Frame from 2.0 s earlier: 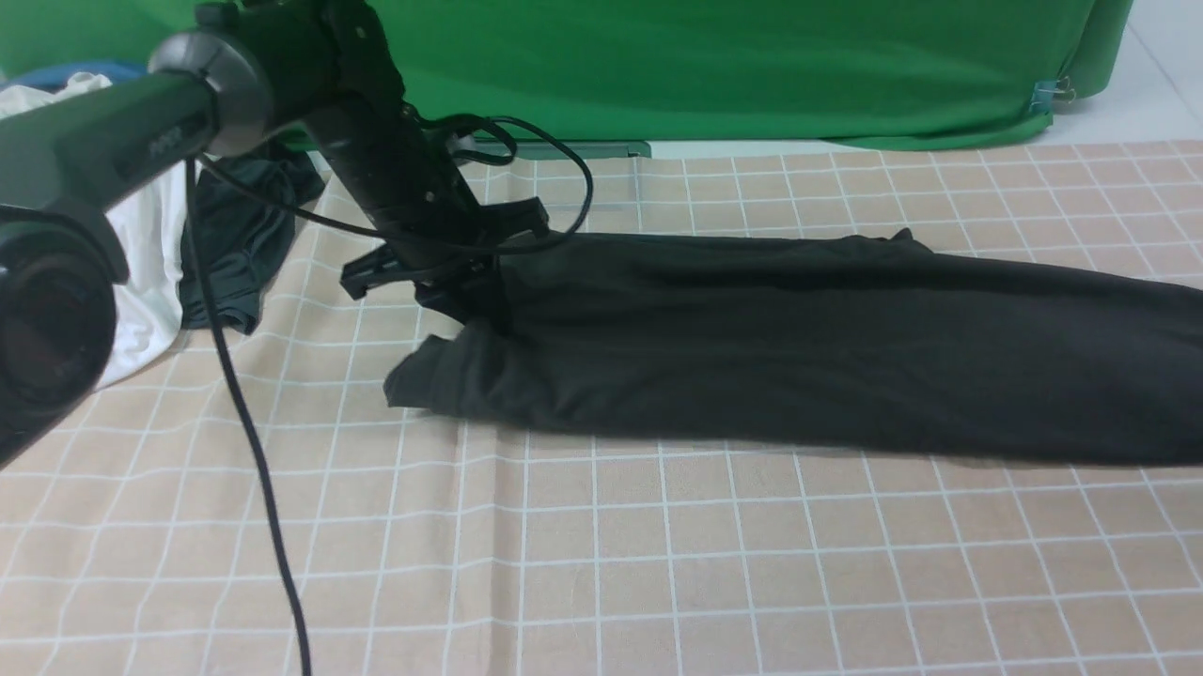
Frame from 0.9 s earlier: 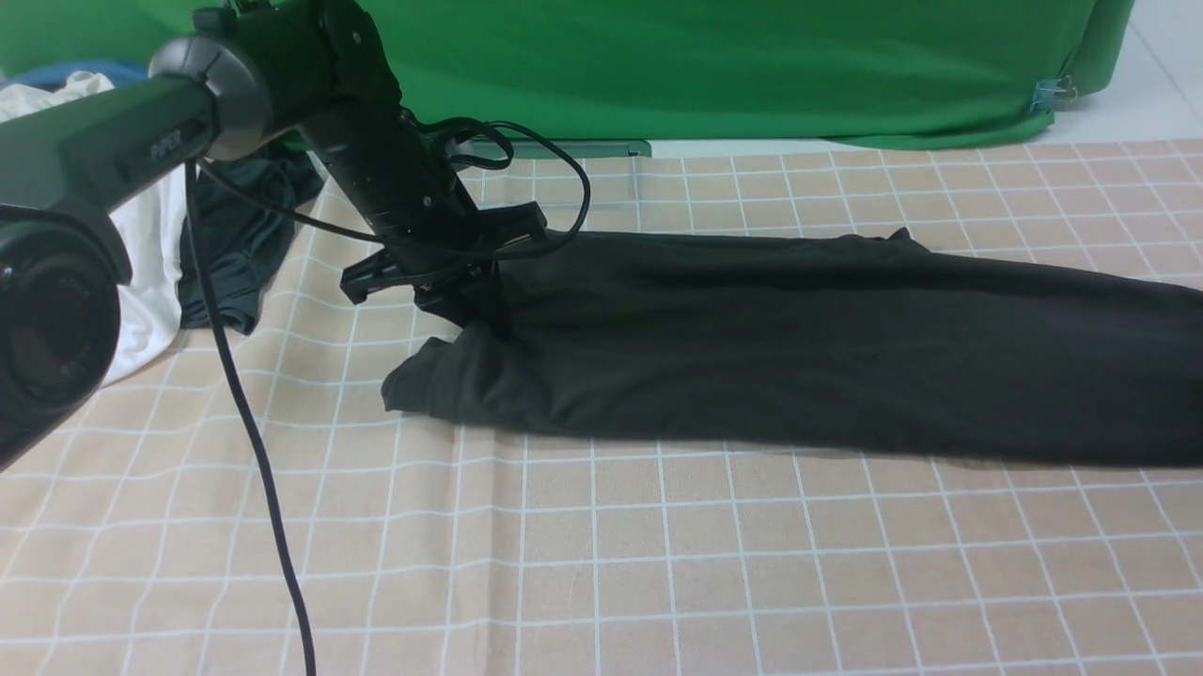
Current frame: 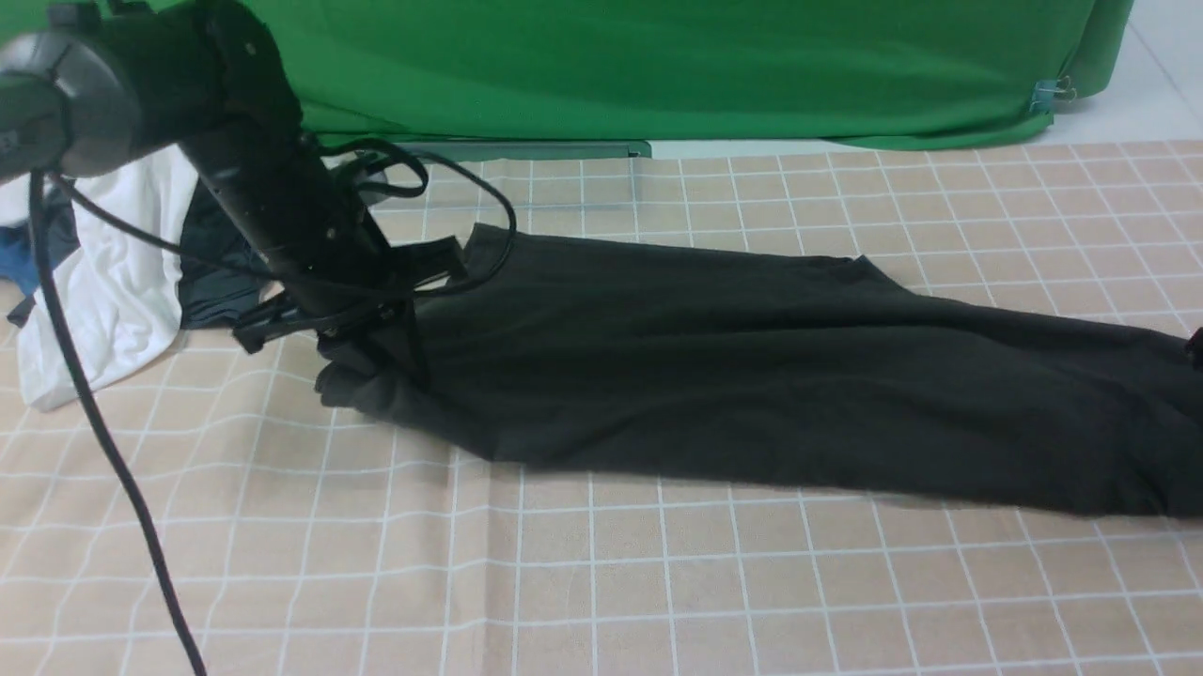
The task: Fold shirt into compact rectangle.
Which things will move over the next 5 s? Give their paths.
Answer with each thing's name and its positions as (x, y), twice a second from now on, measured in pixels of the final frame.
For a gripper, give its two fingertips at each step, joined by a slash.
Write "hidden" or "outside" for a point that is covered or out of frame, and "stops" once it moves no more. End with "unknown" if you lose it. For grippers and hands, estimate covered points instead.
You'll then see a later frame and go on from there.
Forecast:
dark gray shirt: (771, 379) (761, 389) (758, 391) (758, 391) (753, 374) (755, 374) (759, 378) (762, 381) (766, 381) (774, 382) (750, 426)
robot's left gripper: (416, 382)/(418, 382) (407, 380)/(410, 379) (335, 304)/(405, 282) (401, 348)/(451, 328) (423, 249)/(426, 248) (422, 231)/(436, 226) (368, 292)/(439, 265) (326, 426)/(407, 399) (365, 430)/(441, 403) (428, 411)/(440, 406) (369, 425)/(382, 420)

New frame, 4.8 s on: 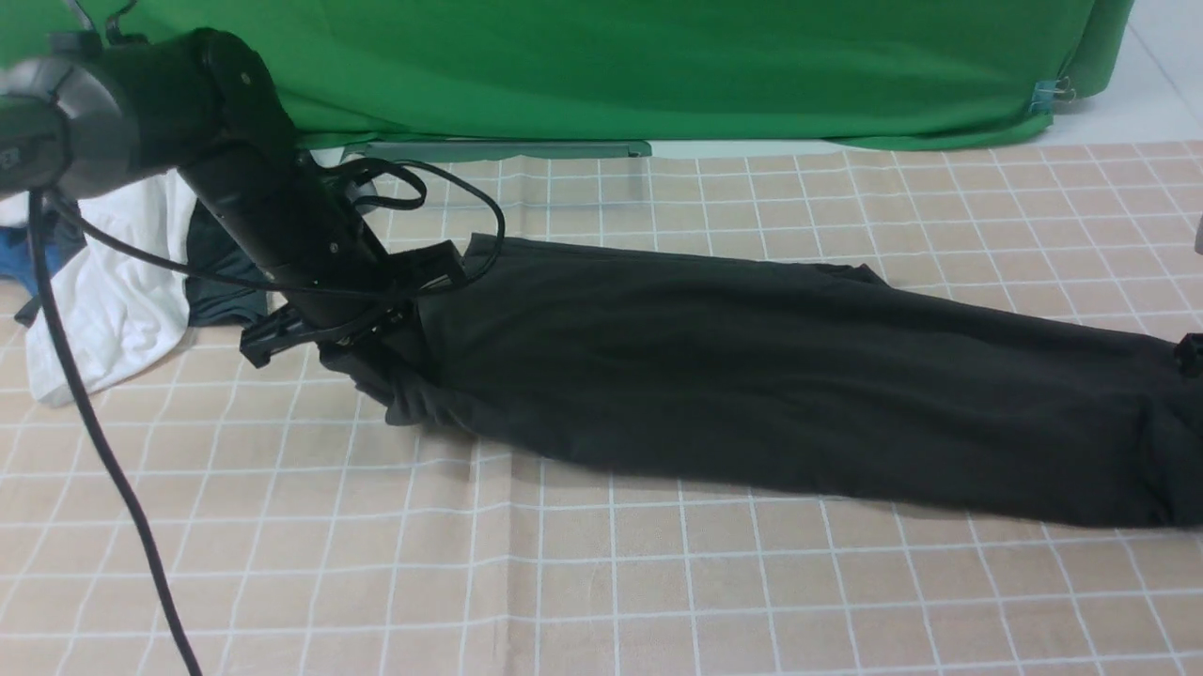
dark gray shirt: (774, 383) (714, 490) (688, 533) (671, 537) (667, 537) (602, 533) (499, 527) (456, 526) stops
robot's left gripper: (413, 387)/(426, 382) (255, 488)/(272, 482) (231, 607)/(248, 601) (133, 533)/(222, 513) (221, 289)/(268, 274) (150, 112)/(153, 111) (105, 84)/(108, 83) stops
robot's right gripper: outside (1191, 562)/outside outside outside outside (1040, 437)/(1057, 433) (483, 377)/(501, 369) (186, 517)/(223, 498) (275, 474)/(340, 441) (352, 467)/(357, 465) (147, 672)/(152, 668)

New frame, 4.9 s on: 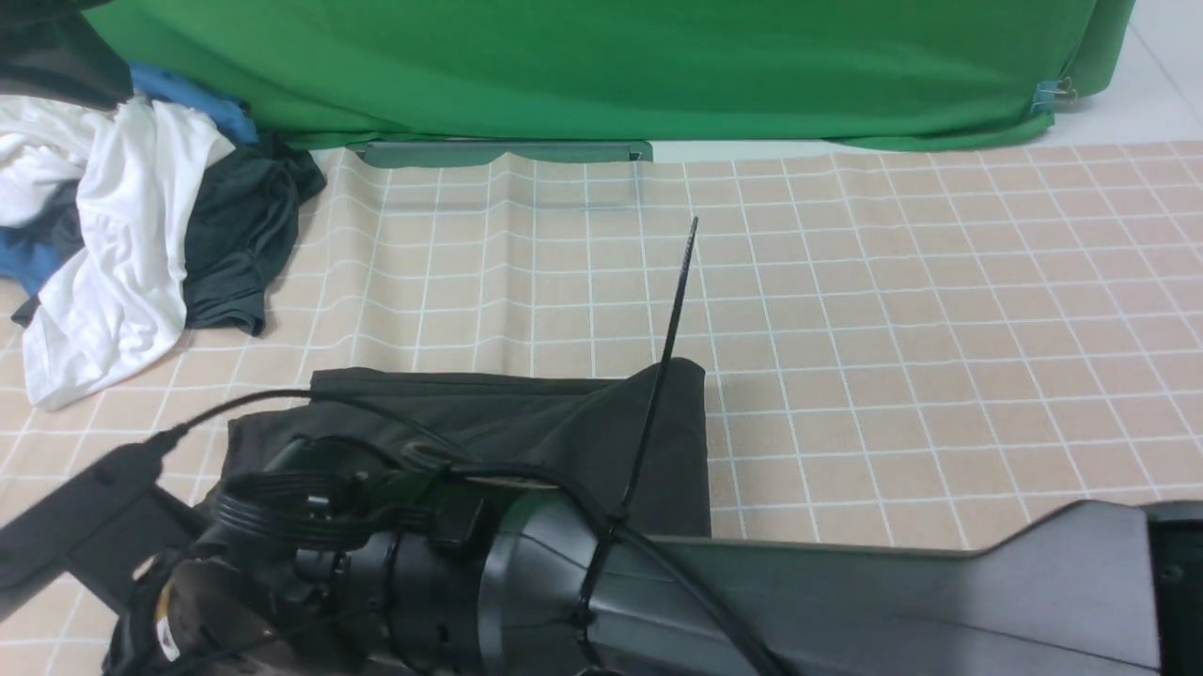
robot's left gripper: (113, 82)/(116, 81) (114, 81)/(116, 80) (114, 81)/(117, 80) (114, 81)/(117, 80) (114, 81)/(117, 80) (110, 83)/(113, 81) (107, 82)/(110, 81) (91, 86)/(94, 85) (6, 175)/(10, 174) (23, 387)/(26, 386) outside
robot's right gripper: outside (476, 341)/(480, 337) (1014, 275)/(1018, 270) outside outside outside outside outside outside stops

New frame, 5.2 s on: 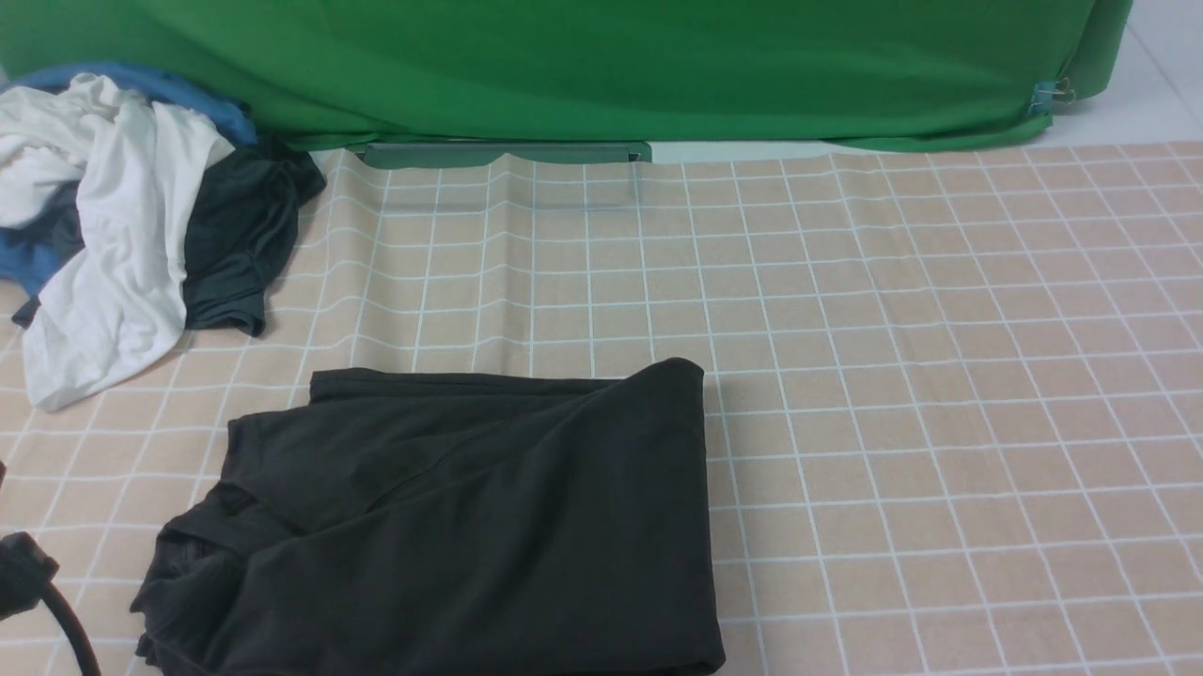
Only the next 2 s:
robot's left gripper: outside (20, 540)/(24, 539) (58, 587)/(61, 586) stops

